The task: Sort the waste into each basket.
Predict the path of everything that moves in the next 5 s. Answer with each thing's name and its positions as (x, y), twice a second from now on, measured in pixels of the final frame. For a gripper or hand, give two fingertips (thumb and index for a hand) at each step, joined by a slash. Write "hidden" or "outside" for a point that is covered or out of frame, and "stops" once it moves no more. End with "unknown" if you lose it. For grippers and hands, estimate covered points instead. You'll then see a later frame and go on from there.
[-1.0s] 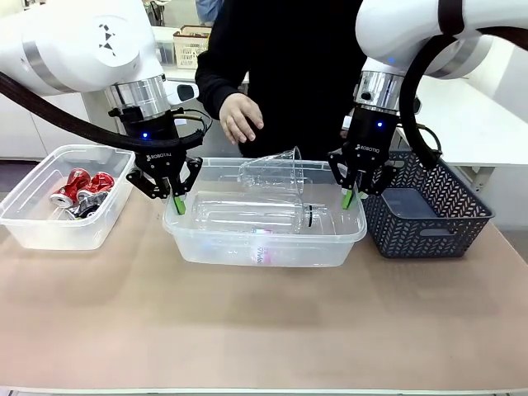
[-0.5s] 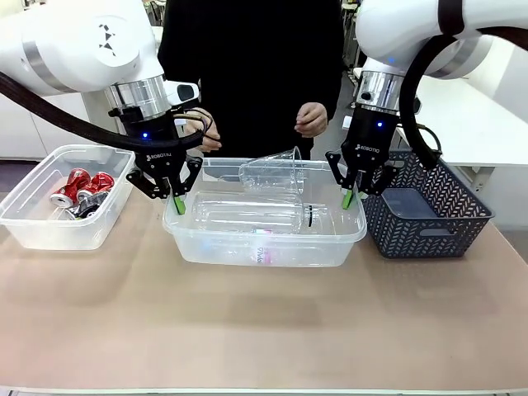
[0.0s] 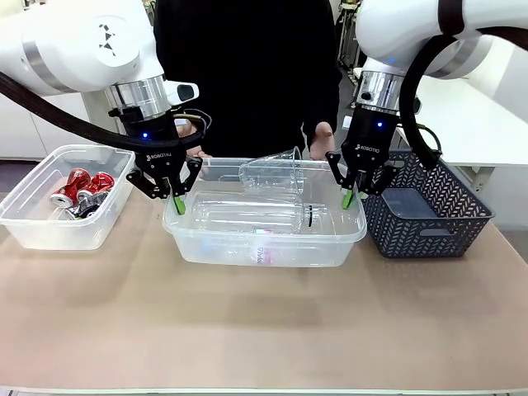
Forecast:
clear plastic bin: (265, 213) (259, 205) (248, 197) (250, 198) (251, 197) (251, 195) (252, 194) (250, 195) (248, 197) (249, 194) (243, 162)
clear plastic cup: (273, 173) (268, 167) (257, 166) (258, 166) (258, 166) (259, 164) (260, 163) (257, 165) (256, 166) (256, 164) (263, 136)
large clear bottle with black neck ring: (257, 215) (252, 206) (243, 198) (244, 198) (244, 197) (245, 195) (246, 194) (244, 196) (242, 198) (243, 195) (236, 160)
small water bottle with pink label: (263, 248) (258, 238) (249, 226) (250, 227) (251, 226) (251, 224) (252, 223) (250, 225) (248, 227) (250, 223) (236, 186)
hand on the left: (196, 136)/(210, 158) (192, 132)/(211, 173) (192, 148)/(209, 180) (192, 149)/(209, 180) (193, 150)/(211, 179) (193, 150)/(214, 176) (194, 151)/(218, 175) (190, 152)/(217, 176) (188, 154)/(215, 177) (190, 152)/(216, 175) (171, 123)/(175, 160)
hand on the right: (322, 134)/(311, 161) (323, 136)/(309, 177) (312, 152)/(295, 181) (312, 152)/(292, 183) (312, 153)/(290, 183) (311, 153)/(287, 182) (312, 154)/(287, 181) (310, 156)/(285, 182) (309, 157)/(284, 184) (309, 155)/(283, 181) (313, 137)/(293, 166)
robot's left gripper: (182, 213)/(180, 213) (180, 208)/(178, 208) (180, 197)/(178, 197) (180, 198)/(178, 198) (184, 197)/(174, 198) (193, 178)/(159, 184) (189, 147)/(153, 158) (195, 152)/(158, 165) (195, 149)/(158, 162) (158, 91)/(143, 127) (66, 59)/(92, 116)
robot's right gripper: (348, 209)/(346, 208) (339, 201)/(336, 201) (321, 195)/(319, 195) (322, 195)/(320, 194) (326, 195)/(316, 193) (336, 174)/(307, 160) (348, 149)/(320, 129) (345, 157)/(315, 137) (346, 155)/(316, 135) (380, 135)/(370, 89) (456, 156)/(468, 102)

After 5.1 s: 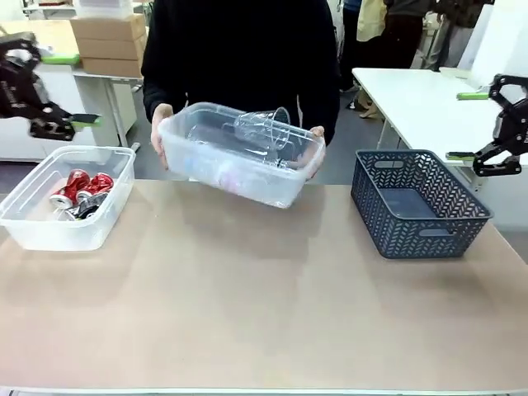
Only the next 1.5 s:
clear plastic bin: (241, 154) (199, 171) (180, 184) (168, 196)
clear plastic cup: (264, 129) (225, 153) (208, 169) (195, 183)
large clear bottle with black neck ring: (234, 152) (204, 168) (189, 180) (178, 190)
small water bottle with pink label: (233, 177) (187, 173) (168, 182) (155, 194)
hand on the left: (166, 116)/(164, 157) (182, 125)/(194, 146) outside outside
hand on the right: (314, 133)/(295, 163) (250, 156)/(244, 190) (265, 166)/(265, 190) (301, 173)/(303, 184)
robot's left gripper: (77, 60)/(100, 116) (90, 57)/(108, 112) stops
robot's right gripper: (449, 154)/(459, 99) (441, 147)/(449, 91) stops

